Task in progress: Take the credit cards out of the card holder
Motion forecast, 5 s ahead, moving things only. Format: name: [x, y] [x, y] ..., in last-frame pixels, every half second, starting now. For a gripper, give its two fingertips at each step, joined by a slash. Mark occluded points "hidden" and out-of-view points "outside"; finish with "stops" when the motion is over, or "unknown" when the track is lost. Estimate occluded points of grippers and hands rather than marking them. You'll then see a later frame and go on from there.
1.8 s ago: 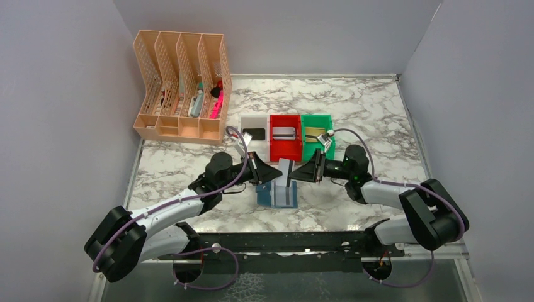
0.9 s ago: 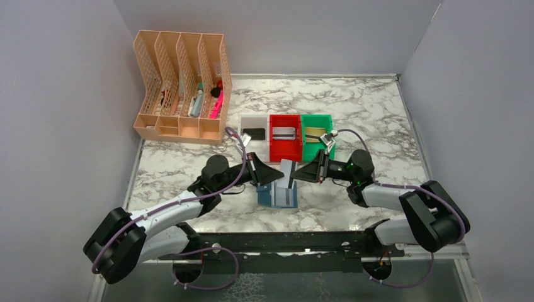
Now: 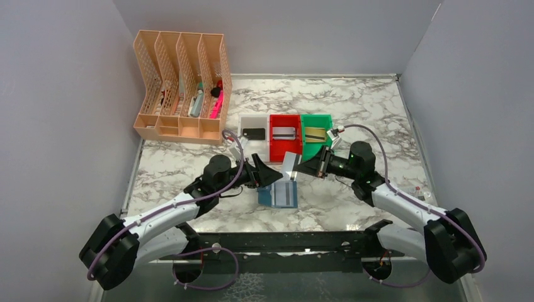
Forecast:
grey card with black stripe: [291, 165] [297, 151] [291, 140] [285, 134] hidden hidden hidden hidden [284, 133] stops
robot's left gripper: [270, 174]/[282, 174] [257, 175]/[273, 175] [246, 178]/[264, 178] [239, 177]/[258, 176] [236, 176]/[255, 176] [234, 177]/[254, 177] [233, 177]/[253, 177] [233, 177]/[253, 177] [234, 178]/[254, 177] [256, 174]/[271, 176] [270, 183]/[280, 185]
robot's right gripper: [295, 168]/[295, 168] [300, 154]/[300, 154] [293, 141]/[293, 141] [289, 132]/[289, 132] [287, 130]/[287, 130] [285, 127]/[285, 127] [284, 129]/[285, 128] [281, 131]/[284, 128] [282, 128]/[285, 125] [291, 163]/[300, 161] [289, 185]/[295, 186]

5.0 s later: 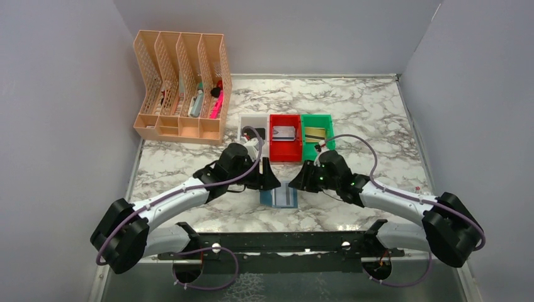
robot's left gripper: [270, 183]/[280, 184] [263, 189]/[273, 190] [262, 190]/[272, 191] [261, 192]/[271, 193] stops
robot's right gripper: [289, 185]/[295, 185] [285, 191]/[290, 192] [283, 190]/[288, 191] [284, 191]/[290, 192] [281, 191]/[287, 193] [275, 190]/[279, 191] [281, 190]/[286, 192] stops

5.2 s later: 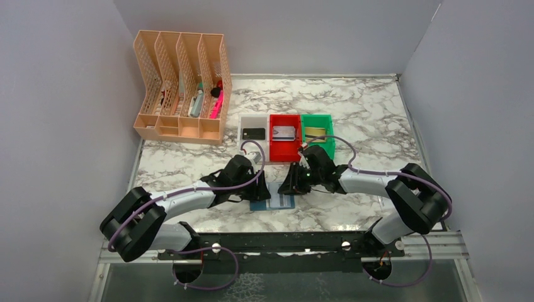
silver printed card: [280, 195] [280, 195] [280, 195] [280, 195] [280, 195] [280, 195] [279, 195] [276, 195] [275, 195] [272, 195] [269, 196]
robot's right gripper: [279, 192]/[284, 193] [276, 192]/[281, 194] [279, 192]/[284, 193] [282, 192]/[288, 193] [283, 189]/[288, 190] [281, 193]/[286, 194] [278, 191]/[284, 192] [277, 192]/[282, 192] [275, 190]/[280, 191] [272, 190]/[276, 191] [268, 193]/[272, 194]

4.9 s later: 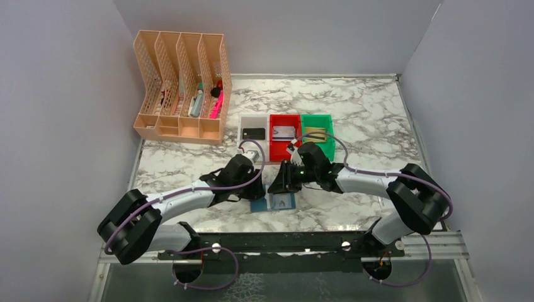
robot's left gripper: [255, 193]/[265, 194] [253, 192]/[261, 193] [240, 187]/[251, 187] [252, 187]/[262, 188] [254, 196]/[258, 196] [256, 196]/[257, 196] [257, 196]/[257, 196] [253, 196]/[260, 198] [255, 197]/[260, 198] [256, 201]/[257, 201] [259, 200]/[259, 200]

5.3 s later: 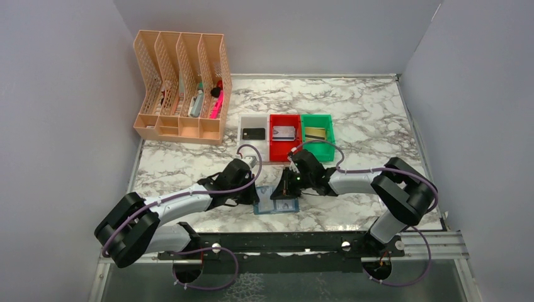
robot's left gripper: [259, 200]/[259, 200] [259, 200]/[259, 200] [254, 198]/[258, 199] [262, 192]/[269, 194] [264, 202]/[267, 202] [264, 201]/[266, 202] [255, 197]/[263, 198] [245, 197]/[258, 198] [253, 192]/[263, 193] [255, 198]/[263, 199] [256, 199]/[263, 200]

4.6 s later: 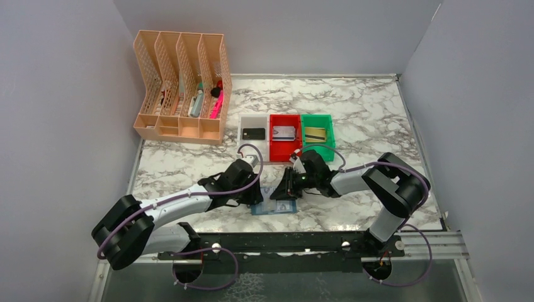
silver printed card: [268, 198] [270, 197] [276, 193] [277, 189] [272, 195] [273, 189] [275, 187] [275, 188] [276, 188] [295, 143] [286, 134]
robot's left gripper: [256, 199]/[263, 200] [256, 199]/[262, 200] [254, 199]/[261, 199] [252, 197]/[261, 198] [251, 195]/[262, 197] [258, 182]/[272, 183] [268, 183]/[277, 183] [270, 186]/[275, 186] [267, 187]/[275, 187] [246, 180]/[264, 179] [234, 179]/[255, 177]
robot's right gripper: [271, 198]/[273, 199] [275, 196]/[275, 196] [279, 194]/[279, 194] [281, 188]/[281, 188] [276, 196]/[276, 196] [277, 188]/[277, 188] [278, 185]/[278, 185] [276, 188]/[277, 188] [280, 186]/[280, 186] [296, 142]/[296, 142] [296, 130]/[296, 130]

